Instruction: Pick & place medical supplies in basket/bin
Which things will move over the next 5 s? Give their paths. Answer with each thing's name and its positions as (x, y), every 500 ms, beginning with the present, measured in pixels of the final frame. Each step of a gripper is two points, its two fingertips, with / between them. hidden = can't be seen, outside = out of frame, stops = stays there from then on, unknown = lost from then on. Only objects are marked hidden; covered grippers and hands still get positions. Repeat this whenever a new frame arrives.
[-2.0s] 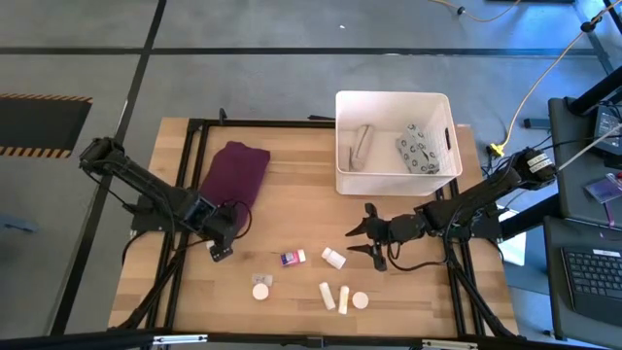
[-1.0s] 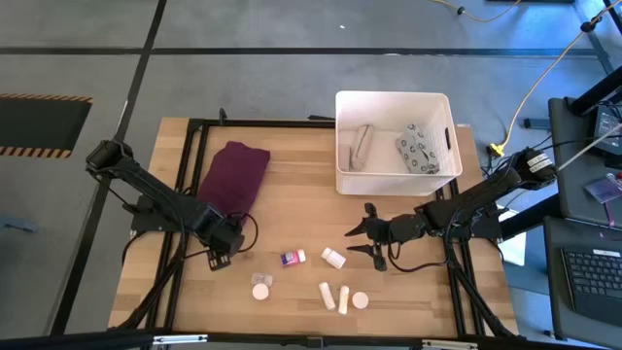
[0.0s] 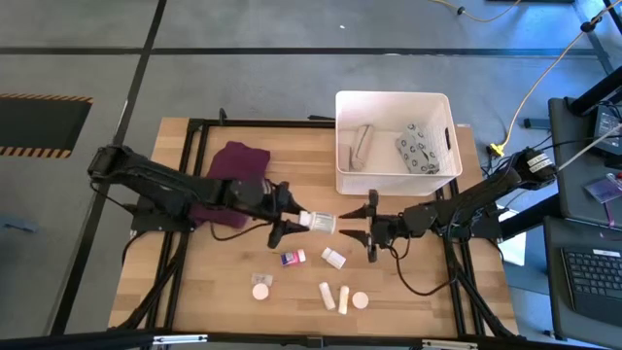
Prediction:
large white pill bottle: (318, 222) (328, 218) (330, 230) (333, 227) (336, 227) (339, 227) (341, 227) (342, 227) (343, 229) (339, 226) (333, 221)
robot's left gripper: (311, 216)/(310, 229) (320, 213)/(320, 225) (325, 223)/(321, 236) (327, 220)/(324, 233) (338, 216)/(334, 230) (339, 215)/(336, 229) (336, 218)/(332, 231) (336, 217)/(332, 232) (335, 217)/(330, 233) (318, 202)/(316, 219) (311, 206)/(308, 222)
robot's right gripper: (339, 232)/(339, 218) (343, 224)/(344, 210) (342, 232)/(346, 205) (341, 239)/(343, 211) (342, 241)/(345, 215) (337, 241)/(340, 217) (335, 236)/(336, 221) (335, 238)/(336, 223) (337, 239)/(338, 225) (333, 237)/(333, 223) (323, 225)/(322, 208)

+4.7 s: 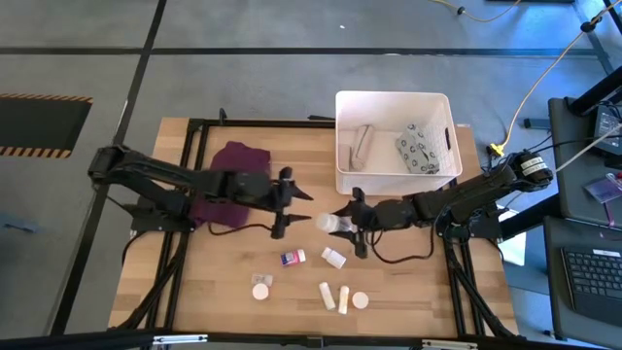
large white pill bottle: (336, 224) (330, 220) (324, 216) (321, 215) (321, 216) (321, 218) (323, 214) (319, 220) stops
robot's left gripper: (312, 200)/(311, 217) (318, 209)/(315, 227) (330, 215)/(324, 235) (330, 209)/(326, 230) (330, 211)/(326, 228) (329, 213)/(326, 229) (325, 213)/(324, 226) (319, 219)/(317, 232) stops
robot's right gripper: (328, 233)/(328, 218) (320, 224)/(320, 207) (315, 226)/(315, 208) (315, 224)/(315, 207) (315, 225)/(315, 207) (318, 230)/(318, 203) (344, 220)/(346, 196) (328, 218)/(333, 191) (318, 226)/(322, 199) (316, 230)/(320, 204) (316, 235)/(319, 209)

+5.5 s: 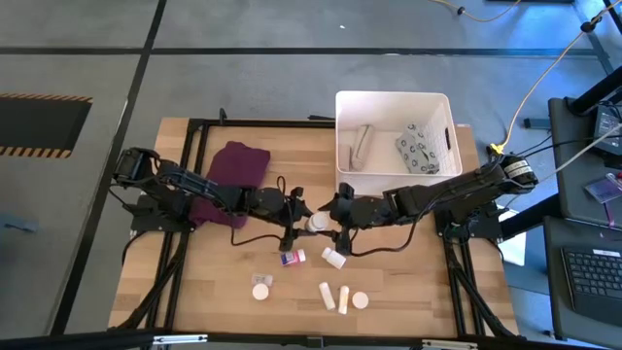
large white pill bottle: (317, 223) (317, 223) (336, 190) (356, 158) (372, 132) (379, 131) (380, 136) (379, 143) stops
robot's left gripper: (319, 221)/(317, 234) (319, 221)/(317, 234) (317, 218)/(314, 235) (302, 199)/(301, 216) stops
robot's right gripper: (316, 232)/(318, 211) (317, 229)/(318, 216) (318, 230)/(319, 216) (338, 196)/(341, 182) (363, 128)/(372, 118) (374, 131)/(382, 123) (374, 133)/(382, 127) (379, 139)/(387, 134) (378, 139)/(388, 133) (376, 129)/(386, 123) (367, 116)/(376, 105)

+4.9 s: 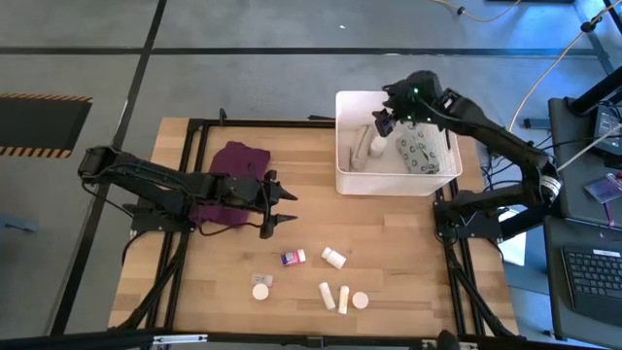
robot's right gripper: (372, 114)/(382, 105) (349, 161)/(352, 145) (346, 243)/(343, 227) (357, 284)/(354, 271) (359, 304)/(357, 292) (360, 308)/(356, 287) (358, 310)/(356, 283) (359, 313)/(357, 286) (358, 314)/(356, 287) (357, 310)/(356, 291) (357, 308)/(355, 293)

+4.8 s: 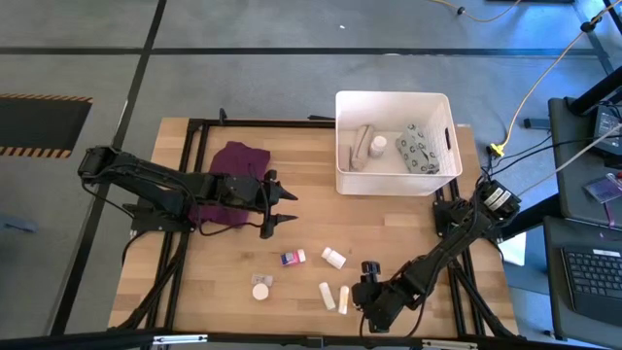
orange bottle with white cap: (360, 300) hidden hidden (380, 157) hidden hidden hidden hidden hidden (378, 162) (378, 162)
robot's left gripper: (298, 200)/(297, 217) (298, 200)/(297, 217) (297, 201)/(297, 217) (298, 200)/(297, 217) (298, 200)/(297, 217) (298, 200)/(297, 217) (298, 200)/(297, 217) (298, 200)/(297, 217) (297, 200)/(297, 217) (297, 215)/(294, 232) (288, 224)/(286, 243)
robot's right gripper: (357, 308)/(356, 293) (356, 310)/(354, 294) (357, 270)/(355, 252) (378, 158)/(387, 144) (380, 136)/(388, 126) (375, 153)/(383, 146) (371, 159)/(379, 153) (372, 161)/(381, 154) (371, 157)/(383, 149) (369, 144)/(377, 129) (361, 210)/(359, 189)

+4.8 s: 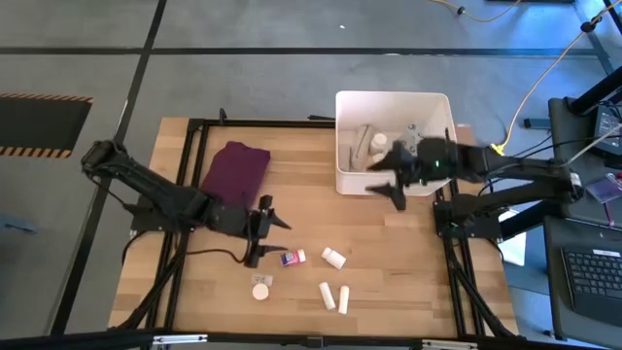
robot's left gripper: (291, 229)/(287, 248) (289, 225)/(288, 243) (292, 228)/(292, 245) (301, 229)/(302, 246) (319, 244)/(318, 260) (326, 247)/(325, 262) (327, 235)/(327, 251) (327, 233)/(326, 249) (326, 233)/(326, 249) (324, 231)/(324, 247) (322, 228)/(322, 244)
robot's right gripper: (365, 189)/(366, 171) (353, 239)/(348, 218) (340, 254)/(340, 235) (345, 252)/(348, 234) (343, 255)/(346, 237) (341, 258)/(343, 240) (337, 264)/(339, 246) (340, 271)/(339, 251) stops

